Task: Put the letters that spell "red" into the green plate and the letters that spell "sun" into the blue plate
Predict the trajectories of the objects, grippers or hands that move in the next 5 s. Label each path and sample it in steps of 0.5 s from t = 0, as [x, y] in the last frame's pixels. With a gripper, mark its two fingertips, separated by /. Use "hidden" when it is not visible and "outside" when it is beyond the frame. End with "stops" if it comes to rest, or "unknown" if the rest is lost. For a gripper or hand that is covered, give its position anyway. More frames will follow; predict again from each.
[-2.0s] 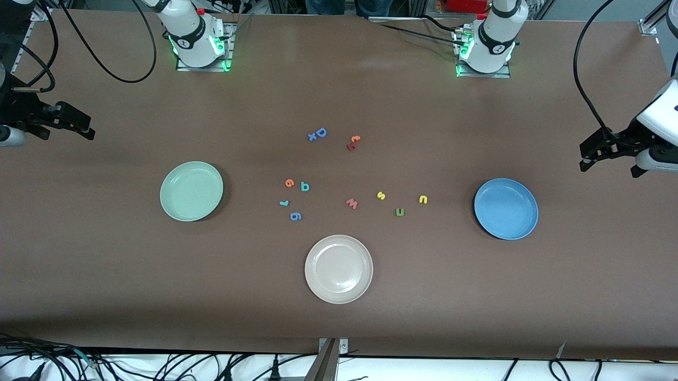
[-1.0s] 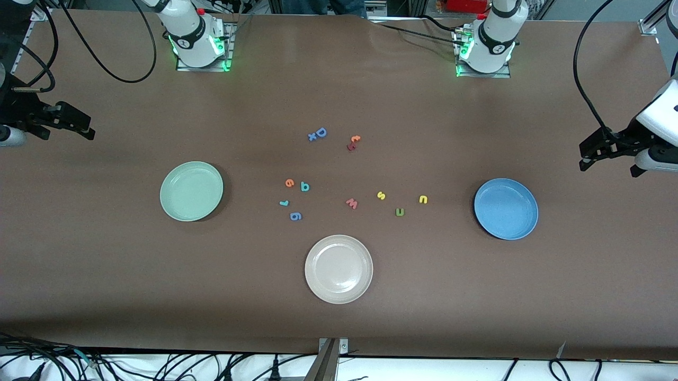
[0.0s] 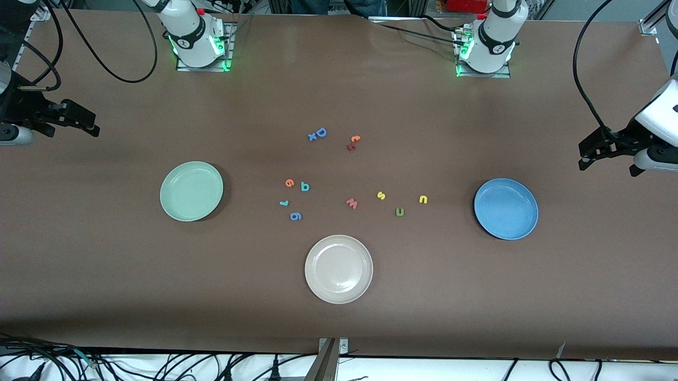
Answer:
robot's left gripper: [582, 166]/[630, 171] [582, 166]/[629, 171] [578, 164]/[625, 169] [543, 167]/[584, 176] [503, 185]/[540, 196] [464, 199]/[497, 206] [462, 205]/[495, 214] [459, 206]/[492, 217] [442, 200]/[473, 202] [429, 193]/[459, 195] [421, 199]/[450, 202]
robot's right gripper: [55, 133]/[96, 133] [75, 132]/[115, 133] [139, 124]/[177, 133] [230, 140]/[263, 154] [273, 159]/[301, 171] [282, 161]/[311, 169] [287, 179]/[316, 178] [293, 182]/[311, 181] [296, 186]/[313, 183] stops

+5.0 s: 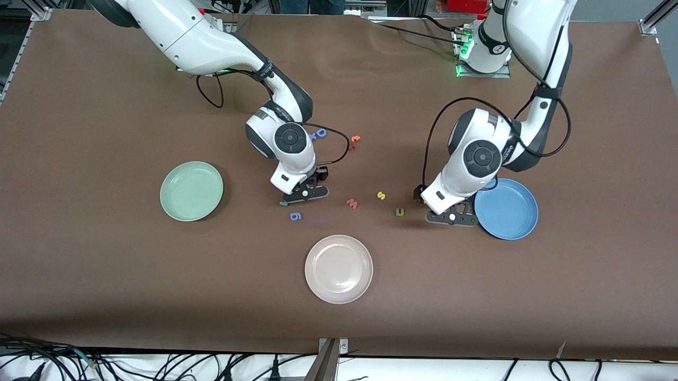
robot's left gripper: [422, 198]/[451, 201] [415, 200]/[441, 202] [415, 199]/[441, 201] [413, 195]/[438, 197] [414, 196]/[432, 197] [417, 197]/[427, 197] [432, 204]/[440, 206] [475, 210]/[483, 213] [506, 211]/[515, 215] [517, 214]/[526, 219] [511, 212]/[529, 222]
robot's right gripper: [300, 185]/[315, 183] [299, 185]/[313, 182] [299, 186]/[313, 184] [303, 187]/[310, 185] [299, 191]/[307, 190] [254, 193]/[263, 192] [188, 193]/[197, 191] [181, 186]/[189, 185] [176, 188]/[192, 185] [202, 186]/[226, 186] [240, 182]/[262, 185]

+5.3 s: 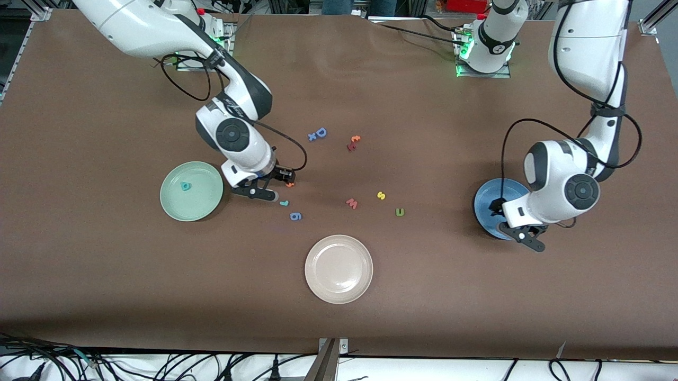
orange letter e: [289, 182] hidden hidden hidden hidden hidden hidden hidden hidden [199, 183] [199, 183]
robot's left gripper: [495, 211]/[520, 226] [442, 208]/[468, 215] [410, 207]/[437, 208] [395, 209]/[419, 209] [391, 210]/[414, 211] [392, 212]/[409, 212] [397, 213]/[405, 213] [422, 221]/[430, 223] [473, 228]/[481, 231] [501, 226]/[509, 230] [495, 220]/[505, 227]
robot's right gripper: [265, 177]/[286, 182] [274, 183]/[293, 187] [280, 182]/[296, 186] [282, 185]/[290, 186] [279, 189]/[287, 190] [241, 196]/[250, 197] [194, 193]/[203, 193] [188, 183]/[207, 183] [208, 189]/[236, 191] [253, 193]/[273, 199] [275, 201]/[291, 207]

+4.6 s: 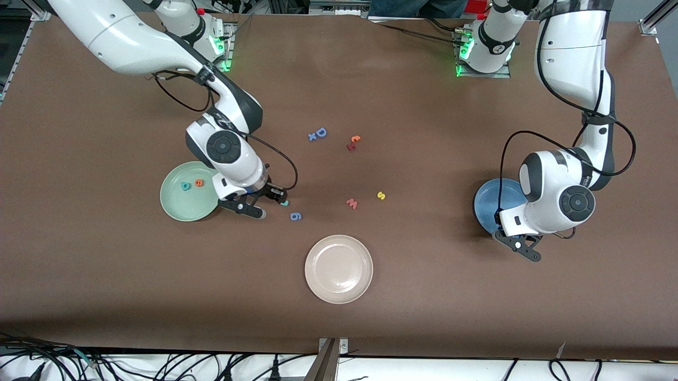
robot's left gripper: [502, 225]/[509, 229] [494, 219]/[505, 226] [472, 214]/[497, 230] [421, 203]/[448, 214] [396, 195]/[422, 206] [376, 194]/[400, 205] [374, 193]/[397, 204] [372, 189]/[394, 203] [372, 190]/[392, 203] [375, 194]/[394, 207] [378, 196]/[395, 207]
robot's right gripper: [259, 195]/[278, 201] [274, 202]/[290, 208] [275, 202]/[289, 207] [275, 202]/[288, 207] [279, 203]/[286, 206] [258, 208]/[266, 210] [198, 213]/[207, 214] [182, 207]/[191, 207] [180, 202]/[190, 202] [170, 200]/[193, 201] [158, 195]/[191, 197]

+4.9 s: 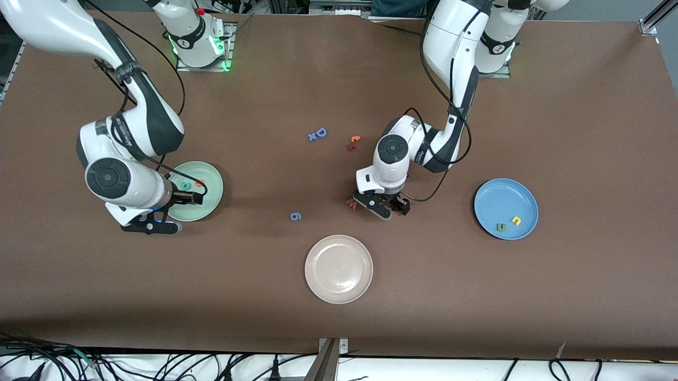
robot's left gripper: [377, 196]/[395, 207] [381, 199]/[395, 208] [387, 204]/[397, 210] [392, 208]/[397, 211] [400, 211]/[404, 214] [436, 216]/[439, 219] [496, 219]/[500, 223] [491, 211]/[509, 229] [509, 200]/[540, 218] [526, 180]/[566, 194] [561, 183]/[609, 195]
robot's right gripper: [162, 198]/[194, 201] [128, 189]/[164, 189] [67, 169]/[108, 171] [55, 149]/[97, 154] [38, 138]/[79, 143] [44, 133]/[83, 137] [53, 140]/[93, 141] [44, 134]/[85, 136] [48, 130]/[89, 132] stops

